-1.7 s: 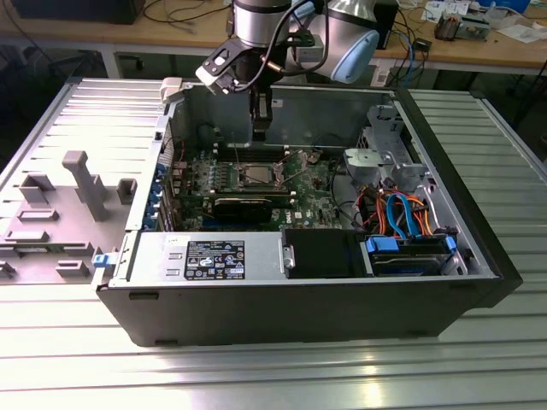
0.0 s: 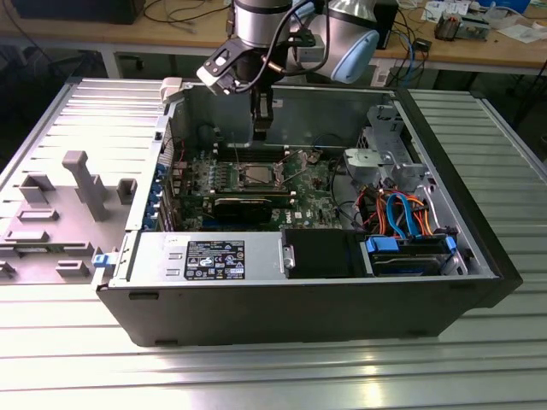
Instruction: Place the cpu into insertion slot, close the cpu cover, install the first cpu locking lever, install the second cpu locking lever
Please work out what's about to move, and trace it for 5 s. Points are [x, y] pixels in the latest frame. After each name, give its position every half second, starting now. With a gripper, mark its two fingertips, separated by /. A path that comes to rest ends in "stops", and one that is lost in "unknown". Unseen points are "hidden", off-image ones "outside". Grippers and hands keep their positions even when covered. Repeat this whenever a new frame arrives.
gripper: [260, 139]/[260, 139] [269, 139]/[269, 139] [271, 140]/[271, 140] [271, 140]/[271, 140] [271, 140]/[271, 140] [271, 140]/[271, 140] [274, 141]/[274, 141] [275, 142]/[275, 142] [280, 142]/[280, 142] [282, 142]/[282, 142] [286, 142]/[286, 142]

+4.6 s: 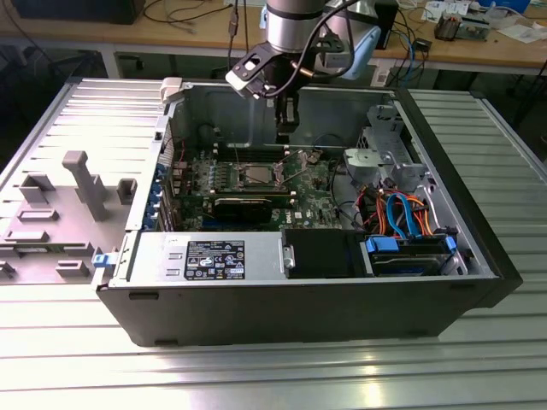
gripper: [282, 142]/[282, 142] [287, 143]/[287, 142] [292, 143]/[292, 143] [297, 144]/[297, 143] [297, 144]/[297, 143] [298, 144]/[298, 143] [300, 144]/[300, 143] [303, 144]/[303, 144] [303, 144]/[303, 144] [303, 144]/[303, 144] [308, 145]/[308, 145]

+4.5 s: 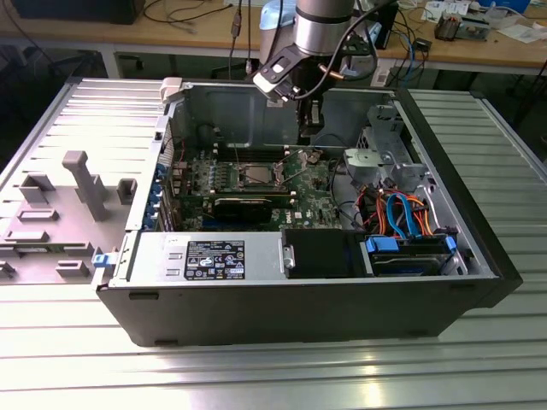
gripper: [303, 144]/[303, 144] [308, 145]/[308, 145] [312, 147]/[312, 146] [316, 150]/[316, 150] [317, 153]/[317, 153] [317, 156]/[317, 156] [316, 159]/[316, 159] [312, 160]/[312, 159] [309, 160]/[309, 159] [303, 160]/[303, 159] [296, 159]/[296, 159]

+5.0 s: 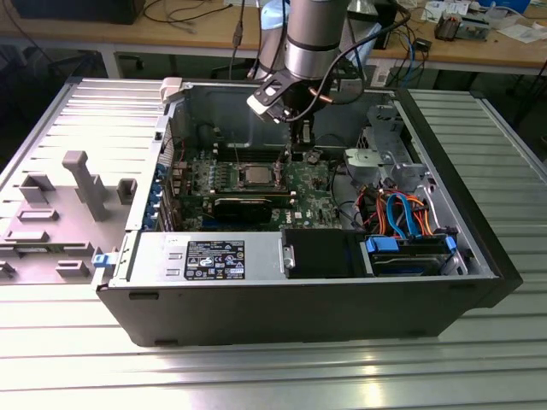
metal CPU socket cover: [283, 165] [278, 165] [267, 170] [259, 174] stops
gripper: [296, 159]/[296, 159] [290, 159]/[290, 159] [282, 159]/[282, 159] [280, 159]/[280, 159] [279, 159]/[279, 159] [279, 159]/[279, 159] stops

